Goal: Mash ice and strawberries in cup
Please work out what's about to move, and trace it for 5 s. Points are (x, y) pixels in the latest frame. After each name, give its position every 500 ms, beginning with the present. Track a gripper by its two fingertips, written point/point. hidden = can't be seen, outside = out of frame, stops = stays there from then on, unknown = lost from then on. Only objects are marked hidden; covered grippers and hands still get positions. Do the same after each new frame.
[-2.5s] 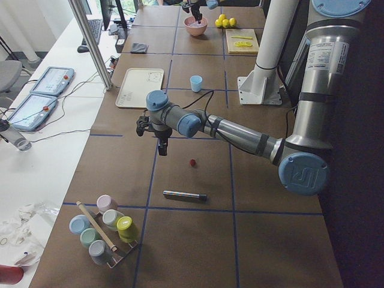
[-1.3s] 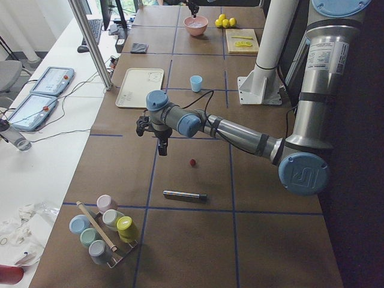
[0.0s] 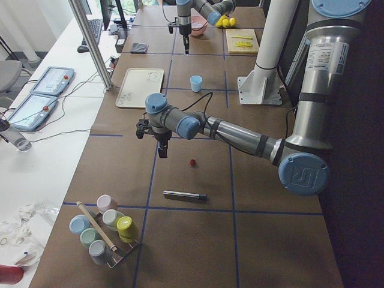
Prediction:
robot's left gripper: (165, 157)/(168, 141) (165, 158)/(168, 142) (165, 158)/(168, 142) (165, 158)/(168, 141) (165, 158)/(168, 142) (167, 156)/(170, 140) (173, 160)/(176, 145) (180, 164)/(181, 149) (186, 168)/(187, 153) (189, 169)/(190, 155) (191, 168)/(192, 156)
robot's right gripper: (187, 54)/(187, 52) (190, 75)/(190, 73) (194, 78)/(194, 76) (195, 78)/(195, 76) (196, 79)/(195, 72) (195, 71)/(195, 63) (190, 52)/(189, 44) (183, 36)/(183, 30) (182, 30)/(181, 23) stops

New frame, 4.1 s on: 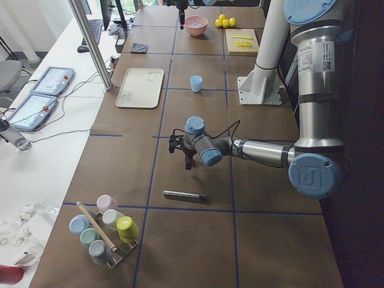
robot's left gripper: (187, 168)/(188, 153) (189, 169)/(190, 155) (191, 168)/(192, 156) (192, 167)/(193, 157) (192, 167)/(193, 158) (192, 165)/(192, 160) (194, 152)/(194, 147) (187, 120)/(187, 116) (193, 89)/(192, 84) (197, 77)/(196, 73) (198, 78)/(198, 75)
robot's right gripper: (182, 30)/(181, 23) (182, 29)/(181, 23) (183, 28)/(182, 22) (183, 28)/(182, 22) (183, 28)/(182, 22) (184, 28)/(182, 21) (184, 26)/(183, 20) (182, 18)/(181, 12) (184, 8)/(182, 2) (186, 2)/outside (187, 1)/outside

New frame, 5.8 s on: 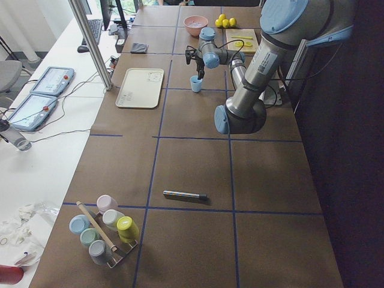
robot's left gripper: (198, 79)/(198, 72) (198, 80)/(197, 69) (194, 85)/(195, 74) (187, 99)/(190, 88) (180, 129)/(184, 116) (177, 162)/(182, 148) (176, 185)/(182, 169) (175, 193)/(179, 176) (171, 195)/(174, 179) (171, 199)/(174, 182) (173, 202)/(175, 185)

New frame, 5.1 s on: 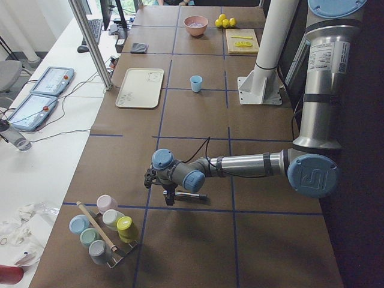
steel muddler with black tip: (185, 196) (185, 196) (185, 196) (185, 196) (184, 192) (179, 181) (174, 171) (166, 146) (156, 109) (155, 84) (160, 69)
robot's left gripper: (173, 203)/(176, 186) (173, 202)/(176, 185) (173, 202)/(176, 186) (175, 202)/(177, 187) (175, 201)/(177, 190) (176, 198)/(176, 193) (168, 182)/(169, 177) (154, 147)/(157, 143) (144, 108)/(147, 104) (142, 77)/(146, 73) (155, 61)/(158, 58)

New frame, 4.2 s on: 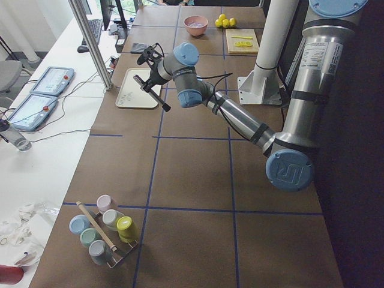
steel muddler with black tip: (152, 93) (157, 77) (162, 62) (170, 61) (178, 60) (185, 62) (191, 63) stops
robot's left gripper: (142, 92)/(145, 88) (148, 70)/(151, 67) (155, 58)/(158, 55) (155, 56)/(159, 53) (176, 55)/(180, 53) (183, 55)/(186, 52) (186, 58)/(189, 56) stops

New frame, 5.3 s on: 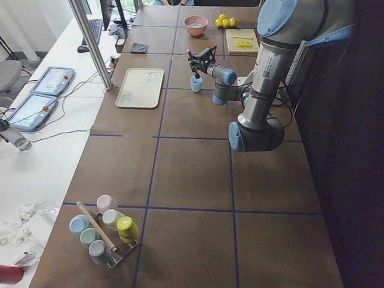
steel muddler with black tip: (193, 64) (193, 66) (193, 68) (193, 69) (192, 70) (192, 69) (189, 62) (185, 59) (173, 68) (164, 90) (158, 116)
robot's left gripper: (188, 60)/(191, 57) (188, 61)/(191, 59) (188, 64)/(191, 61) (188, 64)/(191, 62) (187, 66)/(190, 63) (187, 66)/(190, 64) (185, 62)/(189, 59) (181, 48)/(185, 46) (169, 56)/(172, 53) (150, 90)/(152, 86) (151, 121)/(153, 116)

